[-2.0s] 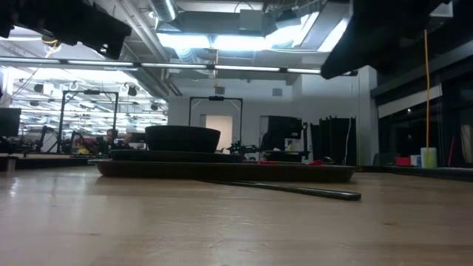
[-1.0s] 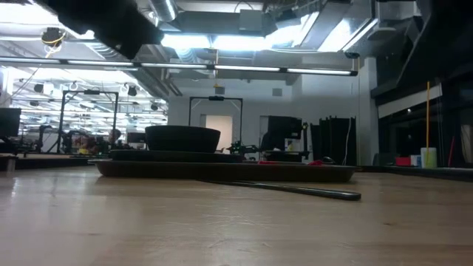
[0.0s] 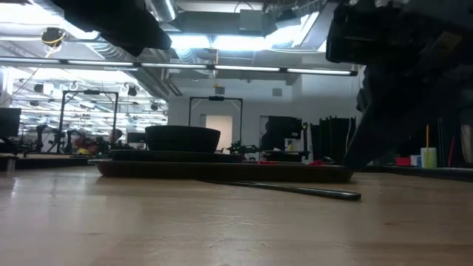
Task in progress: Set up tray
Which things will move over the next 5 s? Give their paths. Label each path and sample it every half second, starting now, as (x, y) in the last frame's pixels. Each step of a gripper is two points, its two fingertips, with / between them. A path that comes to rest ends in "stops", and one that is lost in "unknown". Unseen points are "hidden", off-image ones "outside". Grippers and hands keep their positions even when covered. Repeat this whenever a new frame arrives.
metal table knife: (281, 188) (280, 188) (276, 188) (271, 188) (272, 188) (272, 188) (272, 188) (272, 188) (271, 188) (267, 188) (261, 188)
robot's left gripper: (167, 45)/(167, 44) (161, 56)/(161, 56) (162, 56)/(161, 56) (162, 56)/(161, 55) (162, 56)/(161, 55) (159, 59)/(159, 59) stops
robot's right gripper: (345, 169)/(345, 169) (342, 192)/(342, 192) (348, 198)/(348, 198) (368, 209)/(368, 209) (395, 198)/(395, 198) (368, 174)/(368, 173) (360, 173)/(360, 173) (355, 182)/(355, 182) (359, 187)/(359, 187) (358, 194)/(358, 194) (360, 195)/(360, 195)

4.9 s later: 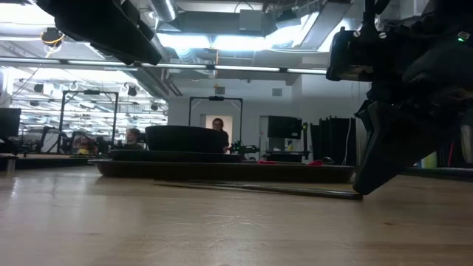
robot's left gripper: (156, 60)/(156, 59) (154, 60)/(151, 57) (179, 87)/(172, 78) (175, 133)/(164, 134) (174, 158)/(163, 162) (172, 161)/(162, 166) (172, 163)/(162, 168) (171, 164)/(160, 169) (167, 166)/(157, 169) (176, 162)/(160, 169) (176, 166)/(162, 174)

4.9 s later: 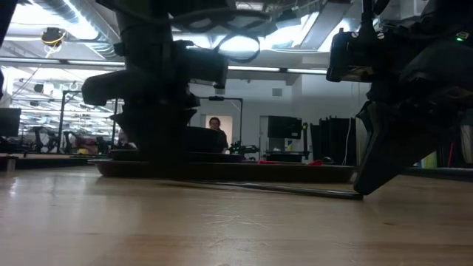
metal table knife: (261, 188) (261, 188) (261, 188) (261, 188) (261, 187) (262, 187) (261, 187) (261, 187) (263, 183) (269, 175) (270, 172)
robot's left gripper: (178, 163)/(164, 170) (172, 174)/(157, 182) (172, 178)/(156, 182) (174, 177)/(157, 182) (170, 178)/(161, 181) (169, 179)/(163, 181) (169, 178)/(163, 180) (168, 178)/(162, 180) (167, 178)/(161, 179) (178, 156)/(172, 156) (175, 151)/(169, 151)
robot's right gripper: (361, 196)/(361, 196) (361, 196)/(361, 196) (361, 196)/(361, 196) (362, 196)/(362, 196) (362, 196)/(362, 196) (362, 197)/(362, 196) (362, 196)/(362, 196) (360, 195)/(359, 194) (333, 124)/(329, 125) (332, 108)/(328, 109) (300, 106)/(297, 107)

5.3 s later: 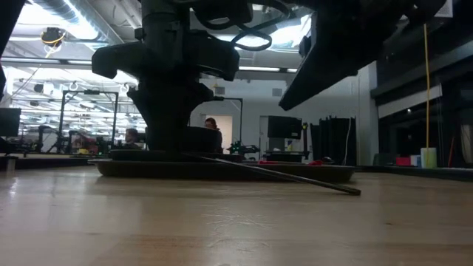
robot's left gripper: (173, 151)/(168, 151) (173, 151)/(168, 151) (174, 150)/(168, 151) (174, 150)/(169, 150) (174, 150)/(168, 150) (174, 150)/(168, 150) (174, 150)/(168, 150) (174, 150)/(169, 150) (175, 150)/(169, 150) (175, 150)/(169, 150) (175, 134)/(169, 133)
robot's right gripper: (284, 106)/(282, 107) (273, 127)/(272, 127) (278, 142)/(276, 141) (294, 143)/(289, 140) (278, 133)/(274, 131) (262, 150)/(261, 146) (255, 167)/(255, 161) (252, 176)/(253, 168) (251, 177)/(252, 171) (252, 176)/(253, 174) (250, 173)/(250, 171)

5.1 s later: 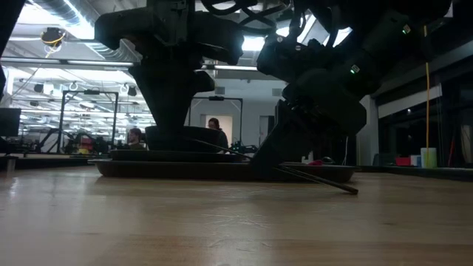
metal table knife: (268, 163) (270, 166) (273, 167) (280, 123) (287, 78) (286, 66) (282, 62) (282, 61) (287, 65) (292, 69) (296, 72)
robot's left gripper: (174, 134)/(169, 133) (174, 134)/(167, 132) (164, 105)/(154, 100) (163, 28)/(160, 24) outside outside outside (117, 12)/(117, 12) (128, 31)/(128, 31) (133, 36)/(133, 36) (133, 46)/(132, 46)
robot's right gripper: (250, 173)/(250, 171) (250, 173)/(250, 172) (253, 175)/(252, 174) (275, 138)/(274, 138) (273, 79)/(274, 82) (265, 68)/(268, 70) (266, 60)/(269, 62) (255, 51)/(259, 53) (255, 40)/(259, 42) (281, 67)/(285, 68) (283, 77)/(287, 78)

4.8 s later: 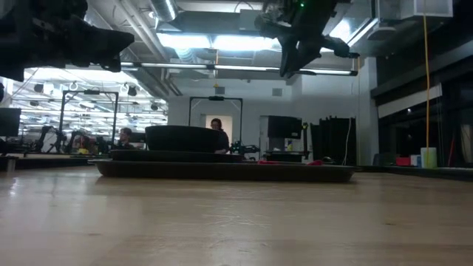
metal table knife: (295, 72) (297, 73) (299, 84) (303, 127) (300, 147) (300, 161) (299, 168) stops
robot's left gripper: (132, 39)/(132, 39) (134, 51)/(134, 51) (126, 39)/(126, 39) stops
robot's right gripper: (282, 77)/(286, 78) (286, 79)/(290, 80) (289, 86)/(293, 87) (293, 132)/(298, 133) (293, 148)/(297, 149) (294, 163)/(298, 164) (293, 170)/(297, 171) stops

